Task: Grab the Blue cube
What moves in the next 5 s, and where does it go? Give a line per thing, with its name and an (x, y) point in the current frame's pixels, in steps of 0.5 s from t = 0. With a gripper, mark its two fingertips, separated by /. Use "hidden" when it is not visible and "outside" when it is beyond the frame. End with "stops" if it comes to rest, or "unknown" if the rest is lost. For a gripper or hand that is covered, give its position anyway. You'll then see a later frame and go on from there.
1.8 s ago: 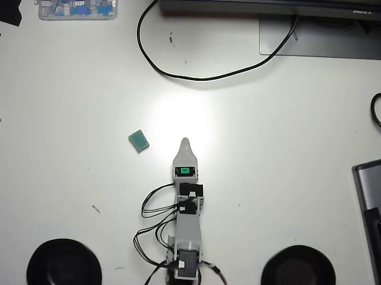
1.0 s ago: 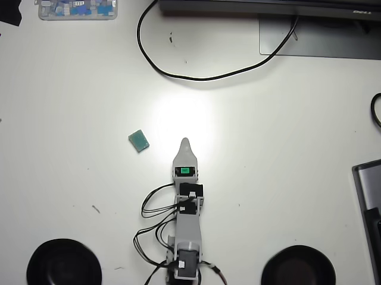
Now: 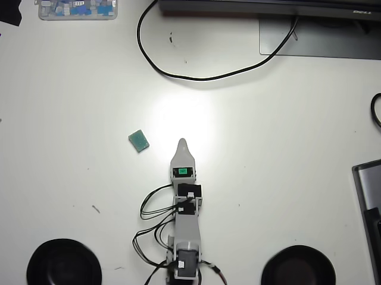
blue-green cube: (139, 141) (139, 141) (139, 141) (139, 141) (139, 141) (139, 141) (140, 140) (143, 138) (125, 148) (98, 171) (73, 202)
grey robot gripper: (182, 140)/(182, 141) (170, 141)/(178, 152) (145, 149)/(168, 152) (123, 157)/(152, 146) (122, 154)/(150, 141) (125, 149)/(151, 135) (129, 144)/(153, 131) (135, 141)/(154, 133) (118, 152)/(133, 143) (91, 177)/(105, 164) (67, 210)/(78, 194)

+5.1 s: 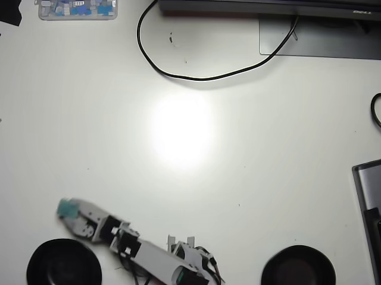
blue-green cube: (68, 208) (54, 254) (64, 278) hidden hidden (79, 276) stops
grey robot gripper: (62, 217)/(72, 200) (52, 261)/(57, 242) (63, 284)/(64, 268) (60, 284)/(58, 258) (60, 262)/(62, 234) (62, 205)/(81, 187) (89, 152)/(114, 150) (140, 132)/(149, 135) (178, 131)/(178, 133) (185, 129)/(185, 131) (185, 129)/(185, 131)

